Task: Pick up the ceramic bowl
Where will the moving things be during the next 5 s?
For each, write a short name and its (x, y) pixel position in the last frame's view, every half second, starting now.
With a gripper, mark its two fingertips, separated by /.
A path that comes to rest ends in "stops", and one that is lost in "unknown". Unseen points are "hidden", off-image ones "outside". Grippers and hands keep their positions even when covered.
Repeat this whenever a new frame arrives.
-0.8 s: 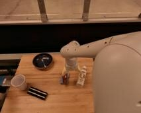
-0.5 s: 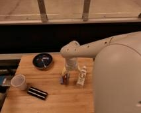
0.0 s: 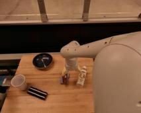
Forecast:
robot's right gripper: (64, 76)/(79, 73) (64, 76)/(79, 73) (64, 76)/(79, 73) (63, 74)/(77, 71) (52, 69)/(66, 64) (45, 64)/(58, 58) (45, 65)/(59, 58) (44, 65)/(57, 59) (44, 64)/(56, 58) (45, 62)/(56, 57) (46, 63)/(57, 58)

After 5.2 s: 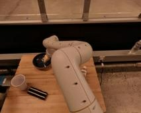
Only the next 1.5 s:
robot's right gripper: (45, 63)/(57, 58) (45, 64)/(55, 60) (48, 63)/(51, 62) (52, 62)/(53, 62)

